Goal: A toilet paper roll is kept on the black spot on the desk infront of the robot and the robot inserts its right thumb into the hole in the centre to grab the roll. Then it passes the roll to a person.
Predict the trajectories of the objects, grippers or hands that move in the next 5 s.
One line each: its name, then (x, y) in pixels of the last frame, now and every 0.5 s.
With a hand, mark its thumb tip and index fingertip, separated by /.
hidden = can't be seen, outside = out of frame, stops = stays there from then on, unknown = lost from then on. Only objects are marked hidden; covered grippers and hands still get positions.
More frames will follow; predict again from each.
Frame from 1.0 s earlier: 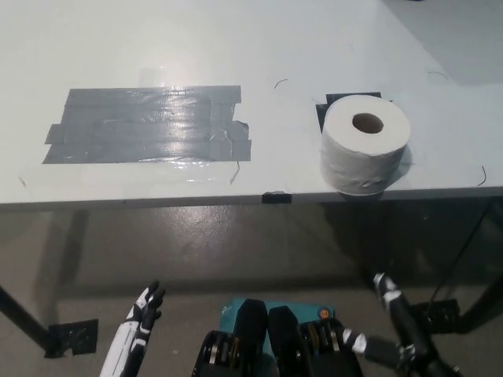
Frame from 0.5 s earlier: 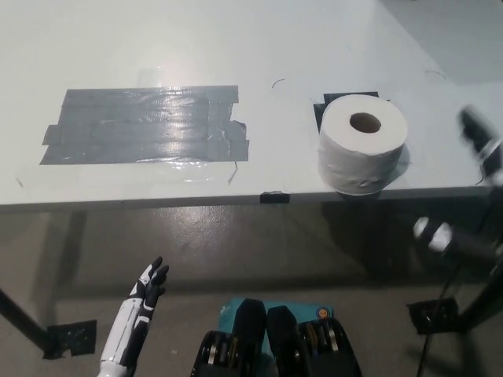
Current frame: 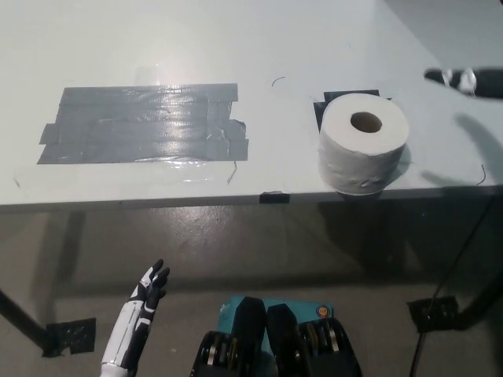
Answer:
white toilet paper roll: (365, 145) (365, 145) (365, 145) (365, 145) (365, 145) (365, 145) (365, 145) (365, 145) (365, 144) (363, 137) (371, 119)
left robot hand: (156, 288)/(161, 260) (157, 289)/(160, 261) (156, 284)/(160, 254) (160, 273)/(160, 242) (162, 271)/(163, 240) (165, 266)/(165, 236) (166, 264)/(166, 234) (166, 262)/(166, 232) (167, 259)/(167, 230) (167, 251)/(167, 221) (172, 238)/(172, 208)
right robot hand: (425, 75)/(483, 0) (369, 82)/(373, 0) (365, 106)/(355, 47) (362, 104)/(347, 45) (370, 115)/(352, 59) (372, 128)/(354, 74) (369, 134)/(352, 85) (365, 137)/(348, 84) (362, 133)/(349, 96) (362, 120)/(361, 96) (381, 116)/(381, 97)

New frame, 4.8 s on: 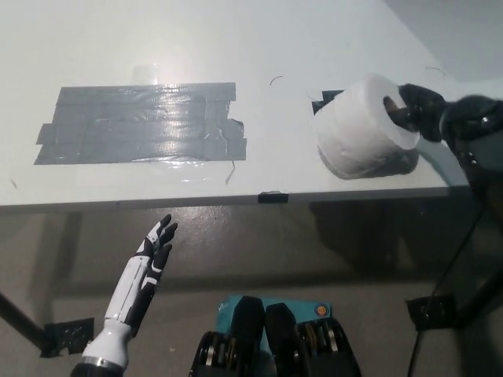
white toilet paper roll: (366, 126) (380, 107) (397, 82) (360, 45) (323, 25) (296, 59) (293, 50) hidden hidden hidden hidden
left robot hand: (170, 245)/(170, 214) (176, 225)/(176, 196) (185, 200)/(185, 170) (185, 200)/(185, 171) (185, 202)/(186, 172) (188, 208)/(188, 177) (193, 221)/(189, 187) (193, 225)/(188, 191) (193, 225)/(187, 192) (190, 232)/(187, 202) (187, 245)/(186, 217)
right robot hand: (380, 113)/(377, 90) (385, 117)/(390, 102) (398, 104)/(415, 88) (367, 56)/(387, 39) (337, 26)/(359, 6) (312, 60)/(338, 27) (304, 50)/(330, 6) (292, 20)/(318, 0) (323, 0)/(362, 0) (331, 153)/(365, 108) (336, 283)/(361, 209)
human hand: outside outside (252, 49)/(270, 104) (256, 48)/(277, 109) (258, 46)/(275, 108) (257, 34)/(242, 85) (266, 16)/(248, 74) (263, 0)/(258, 8) outside outside outside

